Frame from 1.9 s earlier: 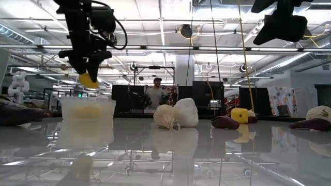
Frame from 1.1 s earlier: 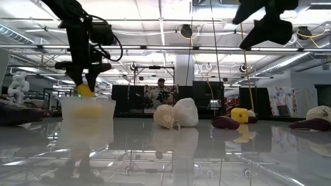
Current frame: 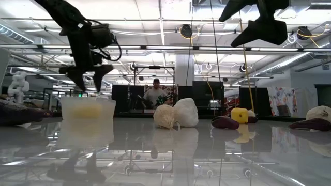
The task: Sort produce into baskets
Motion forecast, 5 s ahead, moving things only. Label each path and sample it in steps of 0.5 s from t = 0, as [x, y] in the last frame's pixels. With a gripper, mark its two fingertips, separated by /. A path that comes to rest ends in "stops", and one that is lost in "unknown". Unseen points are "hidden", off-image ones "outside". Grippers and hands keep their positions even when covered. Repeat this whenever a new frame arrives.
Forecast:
yellow corn piece: [239, 115] [239, 115] [239, 115] [239, 115] [239, 115] [239, 115] [237, 115] [234, 114] [234, 114] [224, 100] [186, 65]
robot's left gripper: [86, 91]/[100, 91] [126, 79]/[138, 72] [166, 87]/[178, 77] [227, 82]/[247, 76] [232, 99]/[253, 97] [230, 99]/[249, 97] [239, 109]/[258, 103] [227, 118]/[245, 115] [228, 120]/[247, 118] [227, 117]/[239, 114] [190, 51]/[197, 46]
robot's right gripper: [220, 23]/[231, 46] [214, 28]/[226, 48] [212, 31]/[224, 50] [232, 11]/[242, 34] outside/[244, 19] [247, 3]/[256, 22] [246, 5]/[256, 23] [247, 4]/[257, 23] [246, 5]/[255, 24] outside/[250, 21] [238, 1]/[247, 21]

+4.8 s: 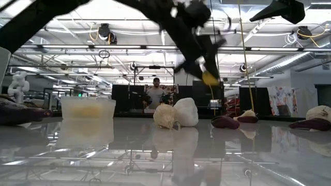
yellow corn piece: [210, 78] [150, 45] [101, 24] [97, 52] [94, 80] [92, 102] stops
robot's left gripper: [208, 80]/[217, 76] [147, 27]/[152, 22] [91, 33]/[96, 30] [86, 83]/[94, 81] [87, 94]/[97, 93] [85, 95]/[97, 94] [85, 95]/[96, 94] [84, 93]/[95, 94] [89, 93]/[100, 92] [127, 71]/[135, 64] [153, 49]/[159, 38]
robot's right gripper: [240, 0]/[249, 21] [233, 7]/[243, 25] [210, 12]/[222, 28] [201, 14]/[212, 30] [201, 9]/[211, 29] [203, 7]/[213, 28] [203, 8]/[213, 28] [203, 10]/[212, 29] [202, 10]/[212, 29] [204, 9]/[214, 30] [209, 9]/[220, 31]

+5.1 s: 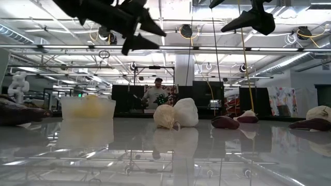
robot's left gripper: [160, 46]/[166, 35] [196, 37]/[204, 25] [205, 57]/[214, 47] [211, 57]/[221, 48] [221, 72]/[233, 62] [211, 84]/[222, 77] [204, 90]/[211, 85] [198, 89]/[202, 83] [188, 88]/[194, 79] [187, 90]/[193, 77] [181, 106]/[191, 100]
robot's right gripper: [209, 9]/[220, 31] [215, 3]/[225, 27] [243, 14]/[253, 37] [265, 35]/[275, 52] [278, 46]/[287, 59] [307, 56]/[312, 65] outside outside outside [319, 68]/[328, 76] [281, 65]/[288, 73]

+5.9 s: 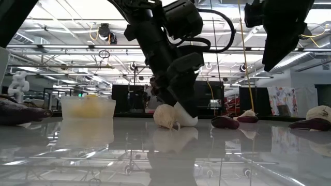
robot's left gripper: [184, 118]/[194, 116] [191, 81]/[202, 70] [106, 3]/outside outside outside outside outside [44, 42]/[57, 22] [39, 73]/[63, 70] [32, 101]/[61, 98] [9, 114]/[32, 118]
robot's right gripper: [264, 66]/[266, 72] [272, 66]/[265, 70] [241, 38]/[243, 55] [199, 0]/[207, 29] [201, 10]/[207, 37] [232, 54]/[229, 62] [224, 61]/[221, 63] [204, 67]/[211, 74] [209, 59]/[213, 70] [214, 61]/[215, 71] [210, 59]/[213, 69]

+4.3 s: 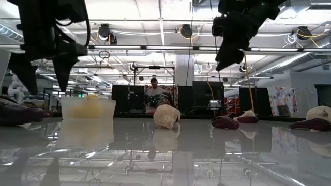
dark purple eggplant: [20, 114] [20, 114] [20, 114] [25, 115] stops
robot's left gripper: [34, 94]/[63, 91] [19, 109]/[43, 111] [10, 116]/[28, 120] [10, 117]/[22, 119] [28, 108]/[37, 108] [64, 56]/[69, 46] outside outside outside [95, 53]/[104, 26] [107, 56]/[115, 33]
robot's right gripper: [215, 62]/[215, 71] [209, 58]/[212, 69] [210, 59]/[213, 69] [211, 59]/[214, 69] [209, 57]/[213, 68] [207, 55]/[212, 67] [204, 54]/[210, 66] [198, 51]/[203, 63] [216, 72]/[226, 78] [238, 103]/[249, 104] [243, 115]/[254, 116]

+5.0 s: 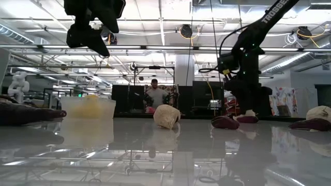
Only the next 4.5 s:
off-white garlic bulb: [247, 116] [250, 116] [236, 97] [190, 48] [142, 2] hidden hidden hidden hidden hidden
robot's left gripper: [107, 56]/[115, 33] [110, 58]/[119, 37] [117, 62]/[125, 45] [102, 53]/[106, 39] [94, 47]/[95, 38] [94, 49]/[97, 45] [94, 49]/[97, 45] [89, 51]/[93, 48] [84, 52]/[87, 48] [75, 54]/[78, 53]
robot's right gripper: [243, 115]/[254, 116] [247, 121]/[252, 121] [234, 101]/[238, 102] [184, 49]/[187, 57] outside/[130, 5] outside/[60, 10] outside outside outside [47, 13]/[38, 41]

